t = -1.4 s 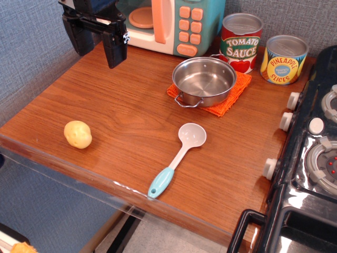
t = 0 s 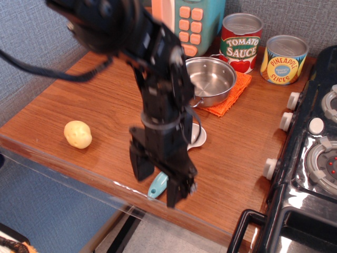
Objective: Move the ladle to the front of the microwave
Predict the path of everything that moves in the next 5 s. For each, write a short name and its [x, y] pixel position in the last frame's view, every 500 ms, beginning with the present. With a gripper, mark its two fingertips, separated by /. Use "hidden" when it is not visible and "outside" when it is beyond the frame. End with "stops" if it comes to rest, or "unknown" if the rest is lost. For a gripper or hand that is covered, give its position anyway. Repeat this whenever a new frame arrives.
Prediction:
white ladle with blue handle: [179, 158] [184, 158] [204, 167] [206, 166] [206, 166] [206, 166] [207, 166] [212, 151] [181, 60] [125, 58] [92, 66]
black robot gripper: [142, 179]/[173, 206] [153, 181]/[181, 201] [167, 188]/[183, 199] [157, 182]/[182, 200] [159, 174]/[192, 196] [164, 176]/[196, 200] [167, 183]/[190, 202] [175, 169]/[189, 180] [144, 81]/[158, 90] [96, 74]/[109, 82] [68, 78]/[82, 86]

